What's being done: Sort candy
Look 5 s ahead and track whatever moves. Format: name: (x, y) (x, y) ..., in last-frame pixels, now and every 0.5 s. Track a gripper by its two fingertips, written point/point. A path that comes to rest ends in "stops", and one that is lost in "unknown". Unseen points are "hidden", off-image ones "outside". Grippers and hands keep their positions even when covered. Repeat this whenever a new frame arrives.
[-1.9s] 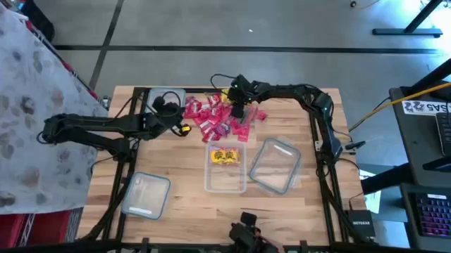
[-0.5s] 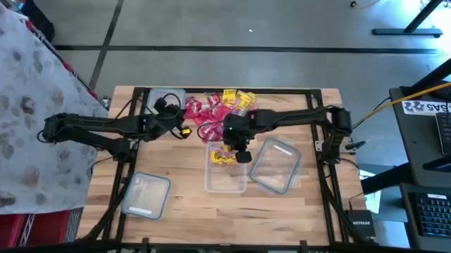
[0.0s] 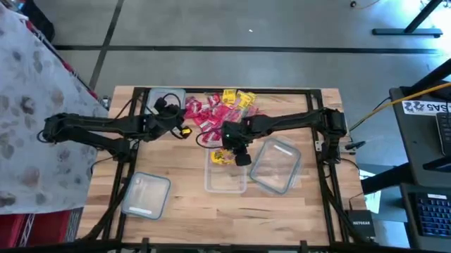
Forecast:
yellow candy packet: (243, 100) (243, 100) (243, 100) hidden (243, 100) (243, 102) (240, 109) (237, 117) (240, 124) (238, 129) (237, 124)
yellow candy packet: (249, 98) (249, 98) (249, 98) hidden hidden hidden hidden (242, 118) (245, 124) (244, 128) hidden
right gripper: (228, 149)/(228, 153) (228, 150)/(228, 155) (225, 145)/(228, 153) (236, 108)/(236, 118) (245, 95)/(242, 105) (244, 98)/(242, 106) (243, 106)/(242, 110) (241, 115)/(240, 119) (245, 121)/(244, 125) (242, 126)/(242, 130) (241, 122)/(241, 126)

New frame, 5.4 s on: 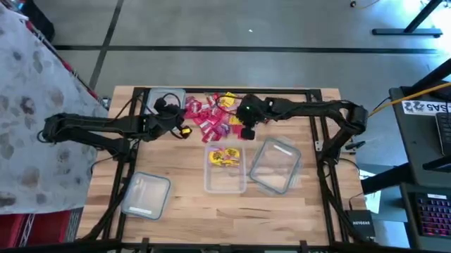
yellow candy packet: (235, 119) (224, 142) (217, 154) stops
yellow candy packet: hidden hidden (248, 120) hidden (247, 121) (242, 129) (237, 139) (231, 150) stops
right gripper: (240, 118)/(240, 122) (228, 139)/(229, 143) (221, 150)/(223, 156) (231, 126)/(231, 134) (245, 117)/(245, 125) (244, 124)/(244, 132) (238, 135)/(239, 141) (233, 145)/(234, 150) (230, 145)/(231, 151) (228, 141)/(230, 150) (228, 108)/(228, 117)

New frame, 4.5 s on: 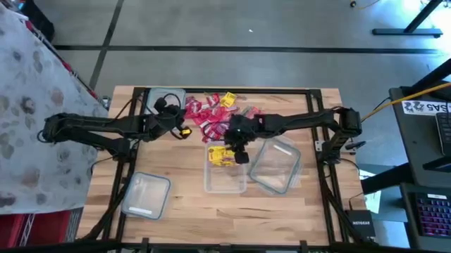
right gripper: (228, 141)/(230, 150) (228, 108)/(228, 117) (237, 86)/(234, 95) (232, 93)/(229, 102) (231, 98)/(230, 105) (233, 101)/(232, 106) (234, 101)/(232, 108) (234, 102)/(233, 107) (234, 101)/(233, 105) (224, 128)/(224, 132) (216, 147)/(217, 151)

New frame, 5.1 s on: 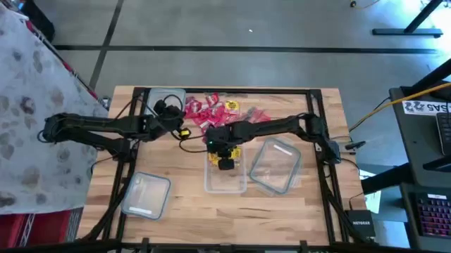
yellow candy packet: (232, 107) (232, 107) (232, 107) (232, 107) (232, 107) (232, 106) hidden (230, 126) (225, 155) (228, 155) (229, 153)
right gripper: (215, 150)/(216, 154) (214, 144)/(215, 150) (214, 138)/(215, 145) (217, 127)/(217, 135) (232, 101)/(230, 110) (233, 102)/(231, 109) (233, 106)/(232, 111) (230, 122)/(230, 126) (225, 150)/(225, 155) (227, 150)/(228, 155) (228, 148)/(229, 155)

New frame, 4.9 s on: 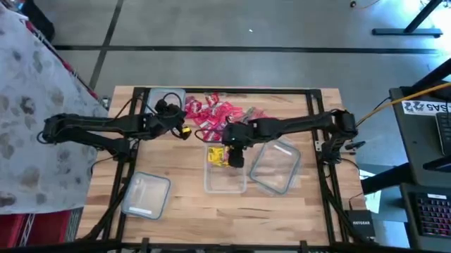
left gripper: (177, 126)/(174, 129) (178, 128)/(175, 131) (178, 131)/(175, 134) (178, 130)/(175, 133) (178, 134)/(175, 137) (179, 139)/(176, 142) (181, 142)/(178, 144) (183, 144)/(180, 146) (185, 146)/(182, 149) (188, 138)/(185, 141) (188, 119)/(187, 122)
right gripper: (228, 148)/(229, 154) (230, 152)/(231, 157) (226, 150)/(228, 155) (221, 147)/(223, 151) (234, 163)/(237, 168) (248, 179)/(251, 184) (255, 185)/(258, 190) (260, 187)/(263, 192) (265, 190)/(268, 195) (252, 168)/(254, 174) (240, 141)/(242, 149)

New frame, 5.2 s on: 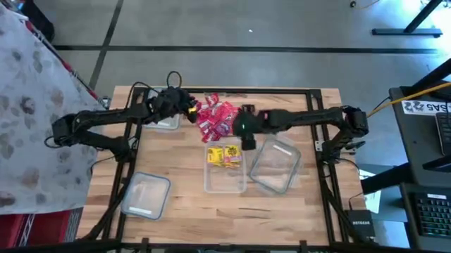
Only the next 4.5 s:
yellow candy packet: (216, 155) (215, 157) (214, 159) (213, 162) (213, 162) (213, 162) (213, 162) (212, 162) (209, 161) (204, 159)
purple candy packet: (222, 129) (222, 129) (222, 129) (222, 129) (222, 129) hidden (222, 150) (221, 169) (216, 182) (210, 183)
clear plastic container: (225, 167) (225, 170) (224, 172) (223, 174) (223, 174) (223, 174) (223, 174) (223, 174) (221, 173) (217, 171)
left gripper: (188, 110)/(187, 115) (189, 112)/(188, 117) (191, 114)/(189, 120) (192, 116)/(190, 123) (191, 117)/(190, 124) (191, 118)/(190, 125) (191, 119)/(190, 126) (193, 124)/(191, 131) (195, 132)/(193, 139) (198, 141)/(195, 147)
right gripper: (236, 130)/(237, 139) (232, 128)/(232, 138) (227, 126)/(228, 136) (223, 124)/(223, 135) (222, 128)/(223, 134) (223, 129)/(224, 133) (225, 138)/(225, 142) (223, 163)/(225, 167) (218, 177)/(221, 180) (214, 177)/(216, 181)

